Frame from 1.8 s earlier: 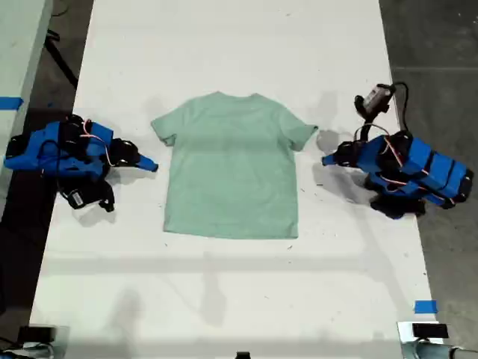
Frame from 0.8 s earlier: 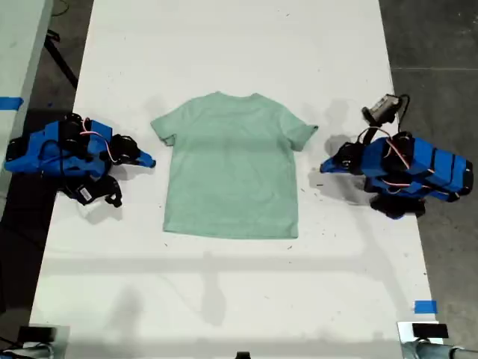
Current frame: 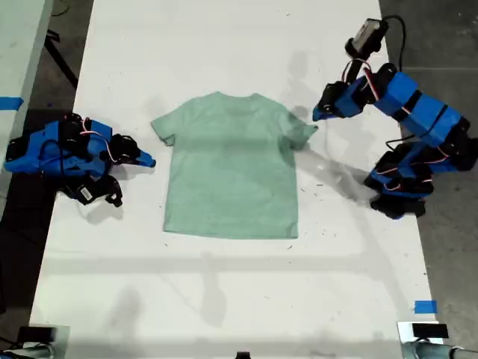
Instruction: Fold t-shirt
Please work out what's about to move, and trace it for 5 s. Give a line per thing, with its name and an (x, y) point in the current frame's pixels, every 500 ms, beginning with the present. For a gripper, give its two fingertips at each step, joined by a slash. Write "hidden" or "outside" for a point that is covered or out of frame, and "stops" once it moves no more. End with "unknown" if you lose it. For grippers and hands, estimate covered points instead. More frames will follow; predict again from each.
mint green t-shirt: (232, 165) (232, 165) (232, 165) (232, 165) (232, 165) (239, 165) (245, 164) (243, 164) (237, 165) (234, 164) (232, 164)
robot's right gripper: (318, 115)/(318, 115) (323, 112)/(309, 106) (327, 117)/(311, 111) (326, 129)/(308, 121) (326, 135)/(309, 128) (321, 129)/(320, 129) (329, 121)/(329, 121) (307, 107)/(306, 107) (264, 109)/(263, 109) (250, 124)/(249, 124) (257, 117)/(245, 114)

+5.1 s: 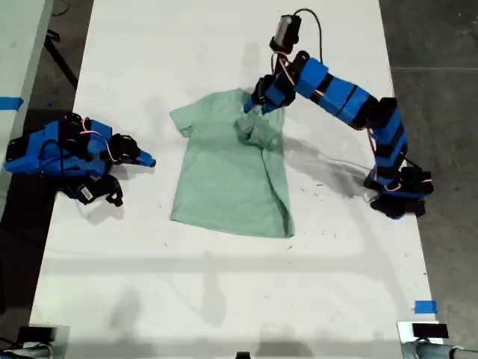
mint green t-shirt: (232, 164) (232, 164) (232, 164) (232, 164) (232, 164) (232, 164) (230, 163) (223, 158) (211, 150) (214, 149) (217, 149)
robot's left gripper: (150, 165)/(150, 165) (150, 165)/(150, 165) (145, 145)/(145, 145) (157, 113)/(157, 113) (164, 107)/(180, 104) (167, 118)/(183, 116) (173, 118)/(184, 116) (167, 113)/(167, 113) (166, 88)/(167, 88) (207, 93)/(207, 93) (224, 105)/(237, 105)
robot's right gripper: (263, 109)/(251, 106) (311, 107)/(307, 106) (321, 147)/(320, 147) (322, 152)/(322, 152) (325, 152)/(325, 152) (325, 152)/(325, 151) (325, 152)/(325, 152) (329, 154)/(329, 153) (331, 156)/(331, 156) (330, 159)/(330, 159) (330, 161)/(330, 161)

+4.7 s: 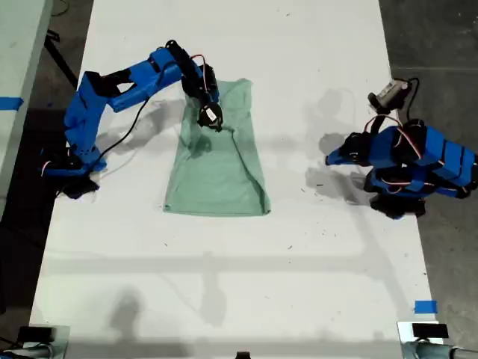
robot's left gripper: (215, 98)/(215, 98) (223, 103)/(239, 103) (193, 98)/(209, 99) (162, 142)/(162, 142) (162, 152)/(162, 152) (159, 153)/(159, 153) (160, 154)/(160, 154) (159, 154)/(159, 154) (160, 155)/(160, 155) (160, 166)/(167, 167) (165, 187)/(178, 191)
robot's right gripper: (330, 161)/(330, 161) (330, 162)/(330, 162) (320, 162)/(320, 162) (297, 160)/(297, 160) (279, 170)/(263, 175) (269, 182)/(259, 186) (263, 178)/(262, 178) (244, 182)/(244, 182) (227, 188)/(224, 188) (244, 173)/(233, 176) (250, 171)/(240, 173)

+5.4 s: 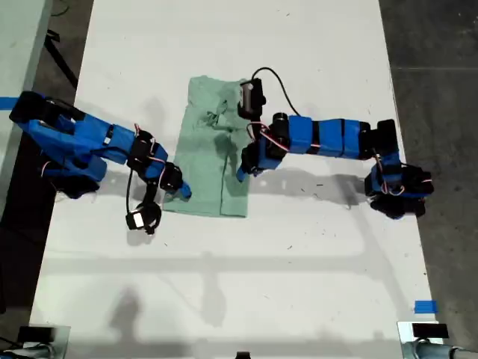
robot's left gripper: (175, 193)/(185, 197) (177, 196)/(178, 196) (180, 187)/(180, 187) (200, 198)/(200, 198) (189, 183)/(196, 186) (156, 171)/(156, 171) (147, 189)/(147, 189) (165, 196)/(176, 201) (181, 205)/(194, 212) (180, 207)/(194, 213) (184, 207)/(186, 208)
robot's right gripper: (254, 173)/(243, 175) (256, 174)/(246, 177) (258, 175)/(247, 177) (265, 174)/(254, 176) (277, 171)/(272, 172) (288, 170)/(288, 170) (291, 183)/(291, 183) (270, 191)/(257, 197) (263, 200)/(248, 208) (254, 206)/(241, 214) (248, 209)/(247, 210)

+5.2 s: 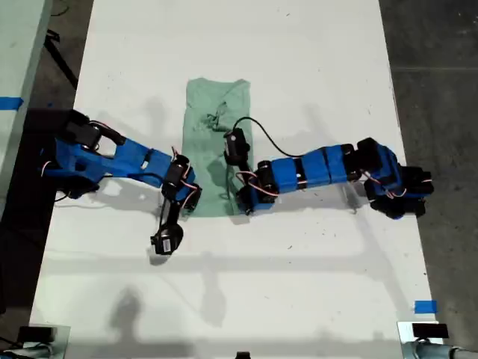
mint green t-shirt: (217, 149) (215, 177) (214, 166) (214, 154) (214, 152) stops
robot's left gripper: (184, 212)/(185, 213) (177, 236)/(178, 237) (187, 205)/(188, 206) (201, 142)/(203, 142) (199, 129)/(201, 130) (170, 82)/(186, 81) (151, 102)/(160, 100) (149, 148)/(150, 148) (150, 167)/(152, 166) (149, 172)/(152, 172) (149, 172)/(152, 172)
robot's right gripper: (251, 210)/(249, 211) (254, 240)/(252, 241) (239, 199)/(237, 200) (235, 146)/(234, 147) (235, 134)/(233, 135) (270, 97)/(252, 97) (319, 103)/(313, 101) (329, 164)/(329, 164) (328, 171)/(327, 171) stops

